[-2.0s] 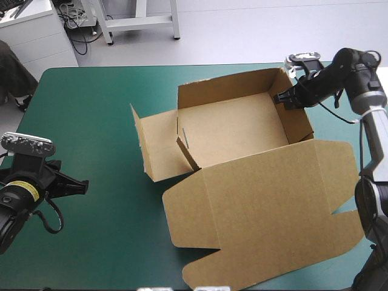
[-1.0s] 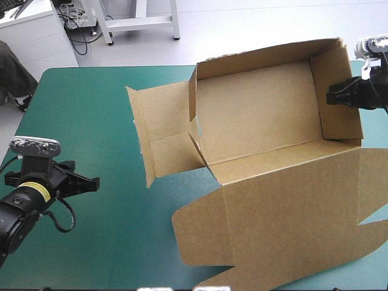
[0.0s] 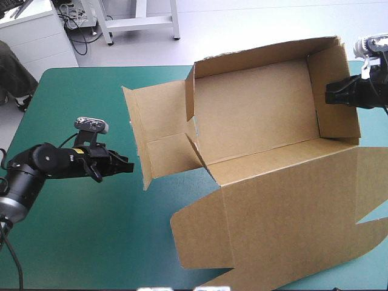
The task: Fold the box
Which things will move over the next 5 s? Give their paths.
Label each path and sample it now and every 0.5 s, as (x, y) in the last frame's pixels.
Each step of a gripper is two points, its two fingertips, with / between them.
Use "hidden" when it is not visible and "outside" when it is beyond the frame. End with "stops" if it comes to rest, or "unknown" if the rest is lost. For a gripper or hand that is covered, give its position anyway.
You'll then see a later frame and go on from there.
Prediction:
brown cardboard box: (270, 166) (267, 167) (261, 170) (264, 168) (263, 165) (255, 161) (246, 158) (234, 149) (231, 141) (226, 138) (223, 143)
left gripper: (115, 159)/(118, 162) (127, 147)/(127, 151) (141, 137)/(141, 141) (155, 136)/(155, 139) (161, 133)/(161, 137) (165, 128)/(165, 133) (166, 124)/(167, 130) (162, 113)/(162, 118) (170, 104)/(170, 109) (168, 97)/(171, 100) (163, 95)/(168, 97)
right gripper: (346, 94)/(352, 93) (343, 94)/(349, 93) (336, 94)/(342, 93) (337, 94)/(343, 94) (328, 92)/(334, 91) (309, 86)/(315, 85) (292, 83)/(298, 82) (282, 80)/(288, 79) (279, 75)/(286, 75) (278, 74)/(284, 74) (276, 78)/(282, 78)

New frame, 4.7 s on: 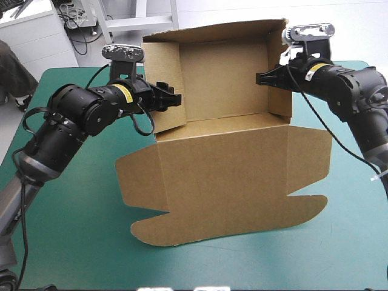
brown cardboard box: (223, 138) (224, 147) (222, 163) (217, 191) (217, 204) (218, 207) (218, 208) (218, 209) (218, 209) (218, 209) (225, 207)
left gripper: (164, 93)/(169, 95) (161, 97)/(166, 98) (160, 105)/(166, 105) (163, 122)/(168, 123) (165, 135)/(170, 136) (161, 133)/(168, 134) (146, 116)/(158, 118) (104, 98)/(116, 102) (83, 170)/(94, 176) (88, 226)/(97, 231) (90, 225)/(98, 229)
right gripper: (276, 74)/(283, 74) (275, 81)/(281, 81) (272, 93)/(278, 93) (263, 118)/(268, 118) (260, 131)/(265, 131) (260, 133)/(269, 133) (257, 127)/(276, 125) (260, 119)/(284, 116) (257, 124)/(281, 121) (253, 139)/(273, 136) (258, 136)/(265, 135)

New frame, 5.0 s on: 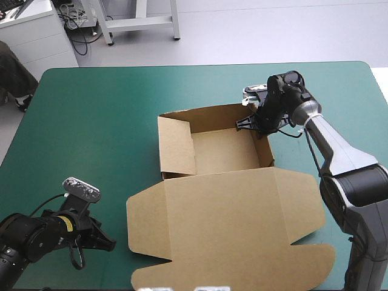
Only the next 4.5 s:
brown cardboard box: (226, 207) (280, 158) (305, 159) (328, 162) (334, 161) stops
left gripper: (90, 224)/(98, 229) (90, 223)/(98, 228) (90, 223)/(98, 228) (90, 224)/(98, 228) (90, 224)/(98, 229) (90, 224)/(98, 229) (90, 221)/(99, 225) (89, 225)/(98, 229) (86, 232)/(96, 235) (84, 238)/(93, 241)
right gripper: (259, 136)/(264, 135) (316, 89)/(322, 89) (347, 100)/(351, 100) (378, 112)/(381, 113) outside outside (315, 75)/(336, 76) (316, 115)/(341, 116) (318, 168)/(349, 168) (320, 222)/(356, 220)

